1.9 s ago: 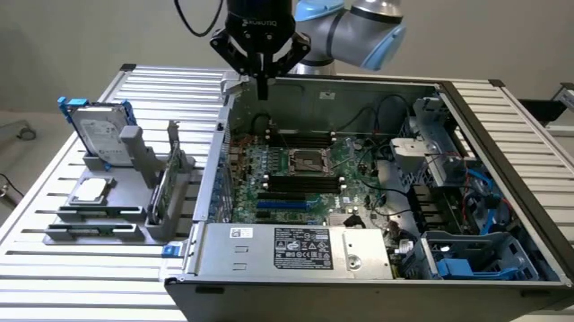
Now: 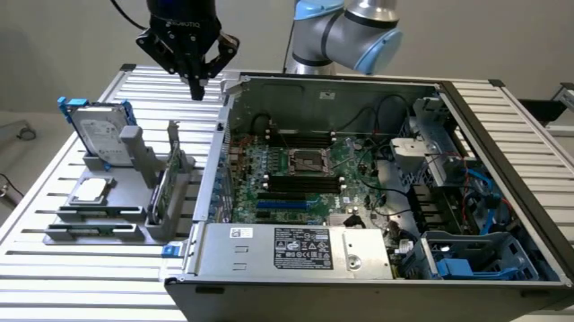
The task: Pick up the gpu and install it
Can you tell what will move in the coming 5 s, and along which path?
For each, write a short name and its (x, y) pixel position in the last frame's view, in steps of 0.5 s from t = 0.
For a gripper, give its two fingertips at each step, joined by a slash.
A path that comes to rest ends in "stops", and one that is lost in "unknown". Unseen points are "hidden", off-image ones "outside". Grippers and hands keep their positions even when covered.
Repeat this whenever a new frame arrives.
gripper: (199, 97)/(199, 97) (184, 99)/(184, 99) (172, 103)/(172, 103) (166, 108)/(165, 108) (160, 113)/(159, 113) (157, 115)/(156, 115) (155, 115)/(154, 115) (155, 115)/(154, 115) (155, 115)/(154, 115) (157, 116)/(152, 115) (162, 116)/(147, 115)

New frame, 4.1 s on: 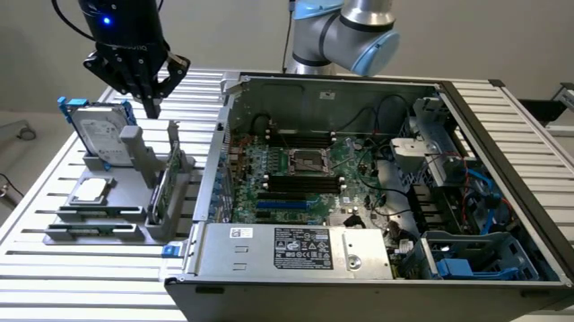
gripper: (155, 115)/(154, 115) (158, 116)/(151, 115) (162, 117)/(148, 116) (163, 122)/(147, 121) (162, 132)/(143, 130) (161, 142)/(141, 141) (161, 149)/(142, 148) (163, 154)/(143, 153) (164, 158)/(145, 157) (166, 162)/(147, 161) (167, 166)/(148, 165)

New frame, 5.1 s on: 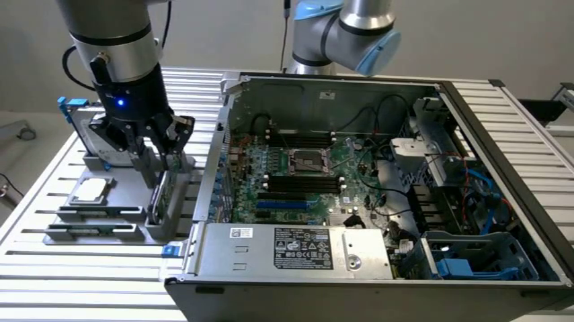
gripper: (167, 166)/(149, 166) (169, 169)/(151, 169) (171, 171)/(153, 171) (171, 173)/(153, 173) (172, 177)/(154, 176) (173, 179)/(155, 179) stops

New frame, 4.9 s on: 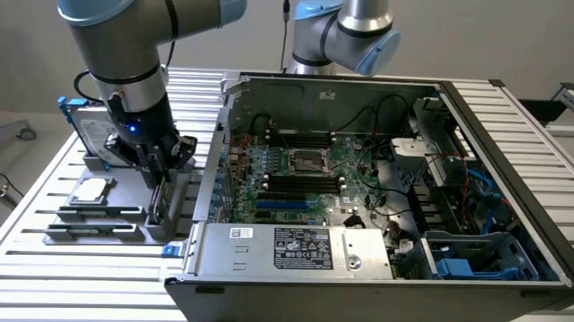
graphics card: (163, 183) (163, 183) (162, 181) (161, 176) (159, 171) (156, 164) (153, 154) (150, 145) (146, 132) (146, 125) (145, 117)
gripper: (169, 178)/(159, 178) (169, 178)/(159, 178) (168, 175)/(159, 175) (167, 170)/(157, 169) (165, 162)/(155, 162) (162, 153)/(152, 152) (159, 143)/(148, 142) (155, 132)/(144, 131) (151, 120)/(139, 119) (148, 110)/(136, 109) (150, 100)/(138, 100)

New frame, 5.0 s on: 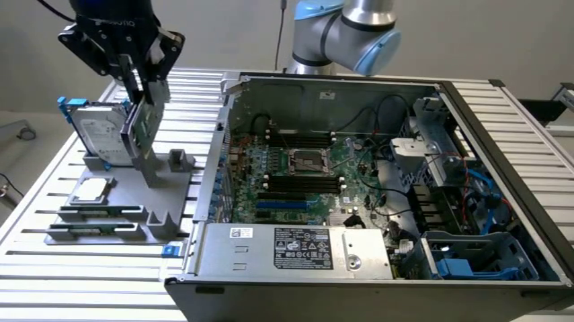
graphics card: (145, 117) (156, 106) (168, 98) (183, 95) (198, 96) (214, 97) (231, 99) (250, 104) (268, 109) (285, 115) (301, 121)
gripper: (150, 100)/(138, 100) (159, 89)/(146, 88) (173, 79)/(161, 78) (189, 75)/(176, 74) (206, 75)/(193, 74) (222, 75)/(210, 74) (240, 78)/(227, 77) (257, 84)/(245, 83) (274, 90)/(262, 89) (290, 96)/(279, 95) (306, 102)/(295, 101)

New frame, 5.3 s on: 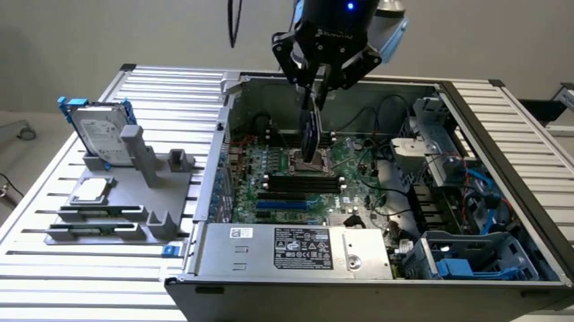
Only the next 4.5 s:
graphics card: (310, 124) (311, 125) (312, 126) (312, 126) (313, 127) (314, 128) (315, 129) (316, 131) (316, 133) (317, 135)
gripper: (315, 105)/(304, 104) (318, 107)/(307, 106) (318, 107)/(307, 106) (318, 107)/(307, 106) (318, 107)/(307, 106) (318, 107)/(307, 106) (320, 109)/(309, 108) (319, 111)/(309, 111) (319, 114)/(308, 115) (318, 116)/(308, 118)

